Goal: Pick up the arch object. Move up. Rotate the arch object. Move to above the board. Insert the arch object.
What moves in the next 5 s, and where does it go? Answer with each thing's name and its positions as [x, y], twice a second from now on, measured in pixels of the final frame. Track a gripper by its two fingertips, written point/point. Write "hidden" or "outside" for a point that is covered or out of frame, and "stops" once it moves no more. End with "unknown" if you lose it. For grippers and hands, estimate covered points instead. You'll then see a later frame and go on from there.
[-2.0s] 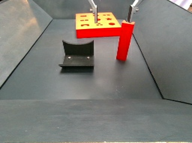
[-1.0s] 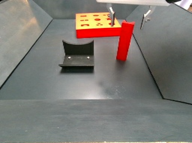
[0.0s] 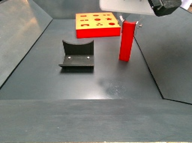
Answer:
red arch peg: [127, 41] [128, 40] [127, 39] [128, 30] [128, 22] [126, 16] [125, 14] stops
gripper: [121, 32]/[135, 34] [123, 31]/[134, 33] [123, 30]/[133, 32] [124, 21]/[135, 22] [120, 5]/[132, 7] outside/[132, 0] outside/[131, 1] outside/[129, 1] outside/[127, 1] outside/[125, 1] outside/[123, 1]

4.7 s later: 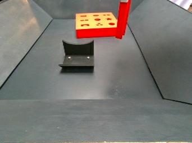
red arch peg: [123, 13] [124, 13] [124, 13] [125, 14] [125, 15] [124, 24] [122, 33] [120, 41] stops
gripper: outside/[124, 1] outside/[122, 1] outside/[121, 0] outside [132, 5]/[120, 5] [128, 24]/[117, 24] [126, 33]/[115, 33] [126, 33]/[115, 33] [132, 31]/[108, 32] [136, 14]/[110, 14] [136, 12]/[112, 14]

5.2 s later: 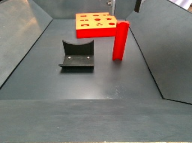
gripper: [135, 12]/[113, 15] [131, 10]/[116, 16] [128, 10]/[120, 17] [124, 9]/[125, 18] [119, 9]/[130, 18] [116, 9]/[134, 17] [113, 10]/[137, 16] [111, 11]/[138, 15] [111, 13]/[137, 14] [111, 25]/[135, 25] [116, 35]/[126, 35]

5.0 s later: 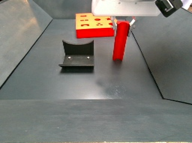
red arch peg: [121, 41] [121, 31] [123, 17] [121, 3] hidden hidden hidden hidden [93, 0] [89, 2] [83, 5]
gripper: [116, 35]/[126, 35] [116, 25]/[128, 25] [118, 6]/[131, 6] outside outside outside outside outside outside outside outside

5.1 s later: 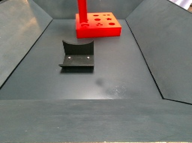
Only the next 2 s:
red arch peg: [82, 6] [83, 10] [83, 13] [83, 16] [83, 19]
gripper: outside [77, 2]/[86, 1] [79, 2]/[87, 1] [78, 7]/[86, 7] [79, 14]/[86, 14]

